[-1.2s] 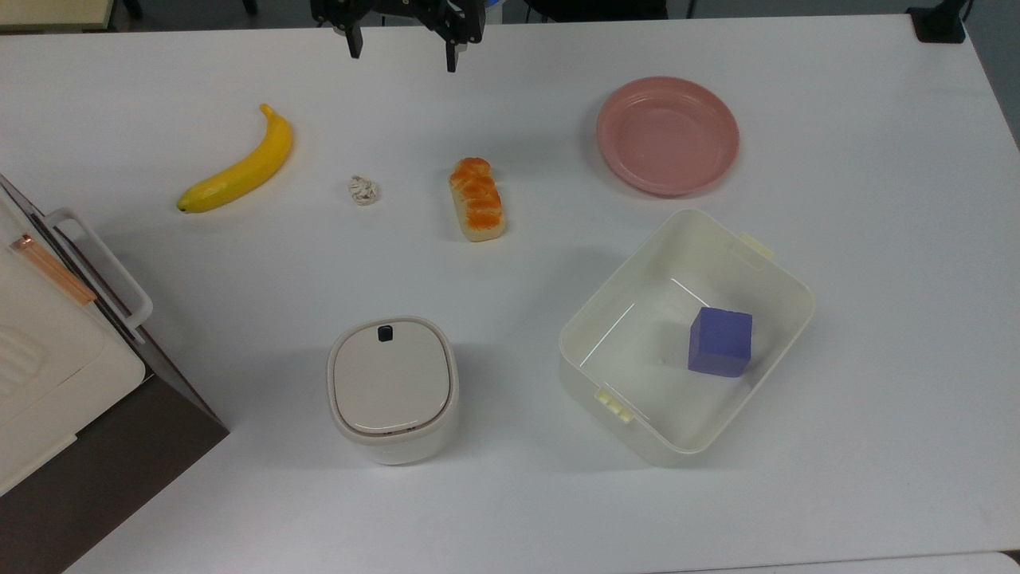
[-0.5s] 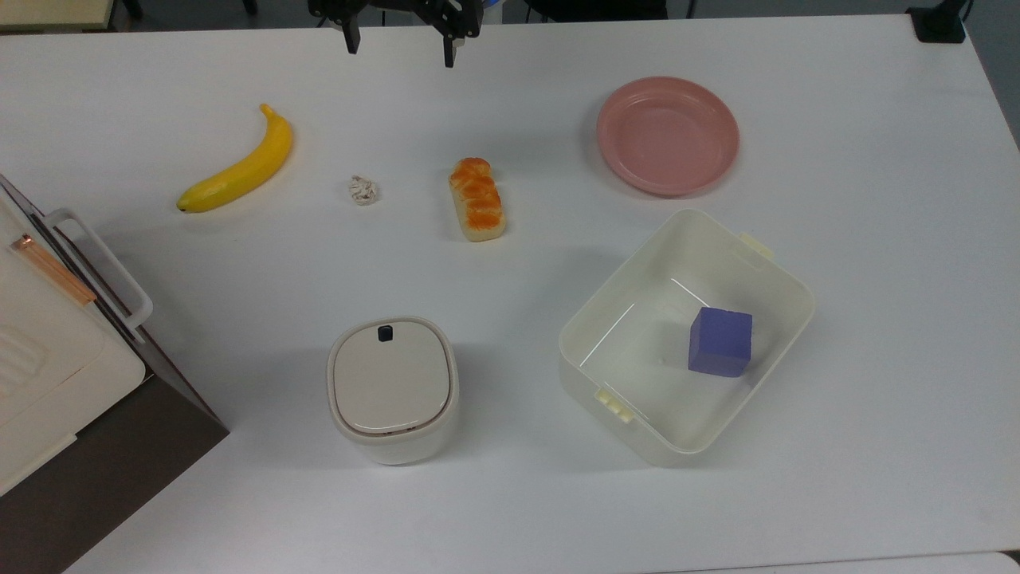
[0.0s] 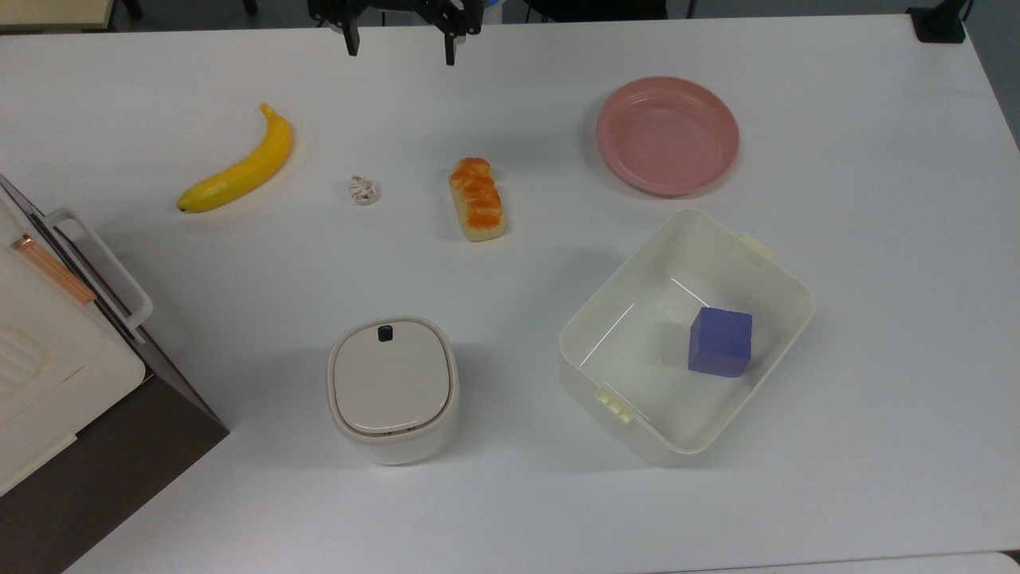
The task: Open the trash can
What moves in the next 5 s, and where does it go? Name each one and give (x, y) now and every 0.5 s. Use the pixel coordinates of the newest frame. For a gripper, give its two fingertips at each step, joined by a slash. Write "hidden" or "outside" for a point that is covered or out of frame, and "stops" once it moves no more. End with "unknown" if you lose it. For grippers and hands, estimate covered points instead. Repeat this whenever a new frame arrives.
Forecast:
gripper: (360, 51)/(448, 60) (364, 44)/(451, 42) (360, 58)/(448, 67) (371, 71)/(457, 80) (404, 183)/(418, 188) (365, 228)/(366, 228) (347, 301)/(347, 301) (363, 318)/(364, 318) (383, 330)/(384, 330) stops

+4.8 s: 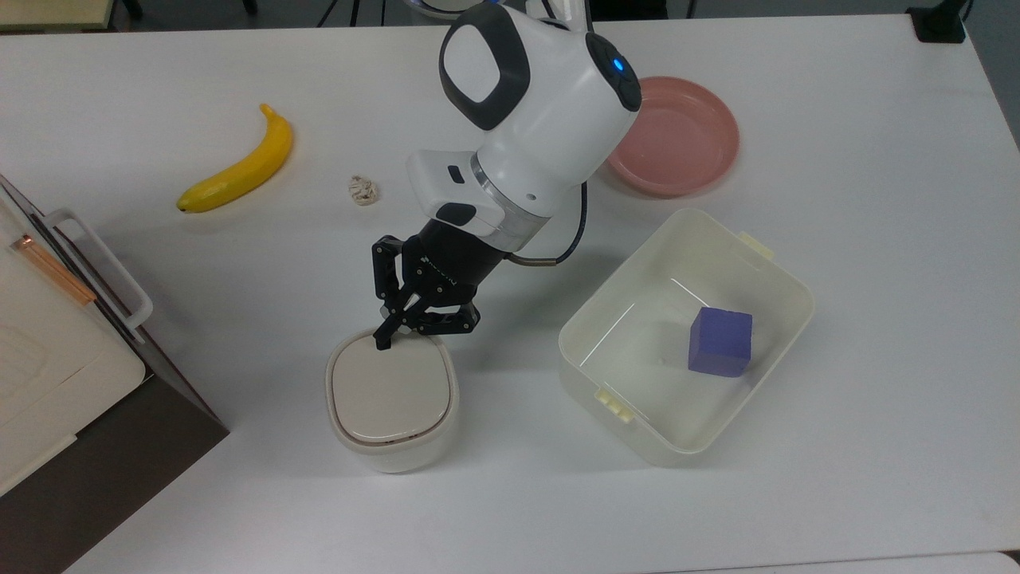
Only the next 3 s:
gripper: (381, 337)/(382, 337) (358, 325)/(359, 326) (373, 197)/(373, 197) (406, 105)/(411, 105) (421, 84)/(433, 85) (420, 79)/(440, 81) (365, 59)/(452, 70)

